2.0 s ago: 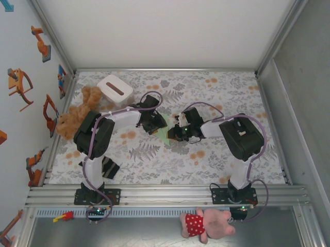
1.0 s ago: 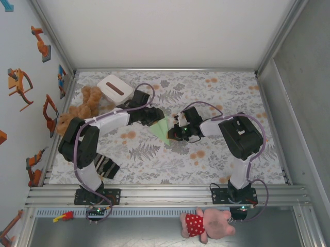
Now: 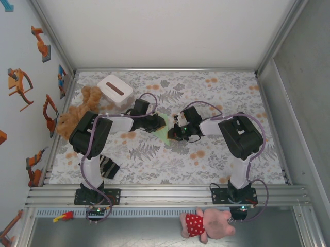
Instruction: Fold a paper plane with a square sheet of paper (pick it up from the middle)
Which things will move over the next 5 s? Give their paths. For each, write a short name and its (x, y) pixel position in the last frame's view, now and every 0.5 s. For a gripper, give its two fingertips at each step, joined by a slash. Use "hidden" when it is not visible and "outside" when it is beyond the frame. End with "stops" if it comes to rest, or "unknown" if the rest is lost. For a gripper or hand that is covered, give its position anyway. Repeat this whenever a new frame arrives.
robot's right gripper: (167, 138)/(167, 138) (167, 138)/(167, 138) (170, 136)/(173, 137) (166, 135)/(168, 136) (165, 138)/(166, 139) (165, 140)/(166, 140) (166, 140)/(167, 141) (166, 142)/(167, 142) (171, 148)/(171, 148) (168, 136)/(168, 136) (167, 139)/(167, 139)

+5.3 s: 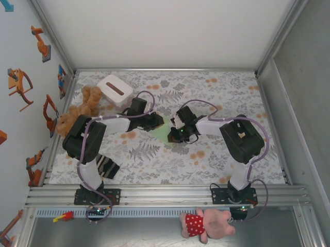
robot's left gripper: (163, 124)/(165, 123) (169, 133)/(170, 133) (169, 137)/(170, 137) (158, 127)/(159, 126) (149, 120)/(150, 120) (166, 129)/(167, 129) (159, 128)/(161, 127) (154, 123)/(156, 122) (147, 115)/(154, 111) (144, 125)/(153, 119) (143, 125)/(155, 118)
robot's right gripper: (169, 141)/(169, 142) (171, 145)/(171, 145) (171, 145)/(171, 145) (172, 146)/(172, 146) (172, 146)/(172, 146) (173, 146)/(173, 146) (173, 147)/(173, 147) (172, 143)/(173, 143) (169, 127)/(175, 128) (167, 130)/(171, 131) (167, 127)/(167, 127)

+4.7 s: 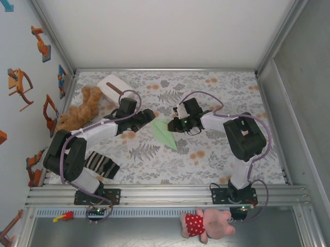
green folded paper: (163, 133) (160, 126) (159, 116) (159, 107) (155, 104) (149, 105) (143, 107) (140, 107) (143, 112) (146, 117) (148, 118)
robot's left gripper: (144, 124)/(154, 117) (145, 126)/(155, 118) (154, 119)/(160, 112) (158, 110)/(160, 108) (159, 110)/(160, 108) (159, 109)/(159, 108) (149, 111)/(151, 111) (141, 117)/(142, 118) (144, 121)/(146, 123) (151, 123)/(156, 126) (161, 123)/(171, 124)
robot's right gripper: (167, 129)/(169, 129) (166, 121)/(166, 121) (162, 105)/(162, 105) (162, 102)/(162, 102) (162, 97)/(162, 97) (165, 97)/(167, 101) (186, 101)/(192, 104) (198, 108)/(205, 112) (199, 110)/(206, 113) stops

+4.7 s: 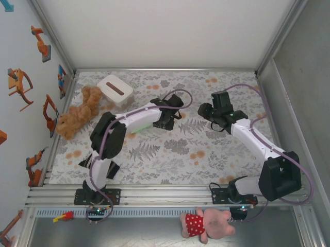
green folded paper: (146, 119) (148, 118) (148, 118) (155, 119) (163, 121) (167, 121) stops
robot's left gripper: (161, 124)/(168, 126) (145, 124)/(156, 122) (142, 122)/(152, 119) (148, 124)/(155, 119) (161, 129)/(164, 127) (162, 128)/(163, 127) (161, 128)/(162, 127) stops
robot's right gripper: (201, 110)/(208, 113) (197, 111)/(204, 115) (189, 113)/(195, 117) (179, 115)/(184, 119) (170, 125)/(172, 127) (168, 126)/(169, 128) (169, 129)/(170, 130) (172, 125)/(176, 129) (171, 127)/(174, 130) (169, 124)/(171, 127) (171, 125)/(171, 126)

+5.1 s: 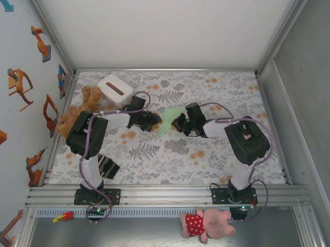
green folded paper: (169, 121) (175, 119) (179, 119) (179, 119) (179, 120) (179, 121) stops
robot's left gripper: (158, 127)/(162, 123) (158, 122)/(167, 122) (167, 123)/(175, 130) (171, 125)/(176, 132) (171, 127)/(174, 131) (172, 130)/(174, 133) stops
robot's right gripper: (172, 124)/(172, 124) (179, 123)/(179, 123) (181, 125)/(181, 125) (180, 122)/(180, 122) (180, 124)/(180, 125) (181, 122)/(184, 128) (187, 118)/(191, 124) (185, 119)/(191, 123) (182, 120)/(188, 124) (181, 117)/(187, 123) (181, 123)/(186, 128)

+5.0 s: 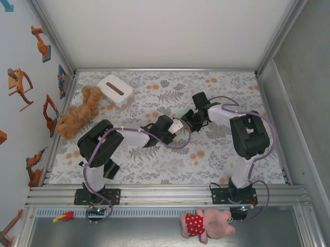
robot's right gripper: (181, 123)/(186, 128) (184, 125)/(184, 125) (184, 125)/(184, 125) (183, 125)/(183, 125) (186, 120)/(190, 126) (191, 118)/(196, 124) (188, 124)/(194, 128) (179, 124)/(186, 128) stops

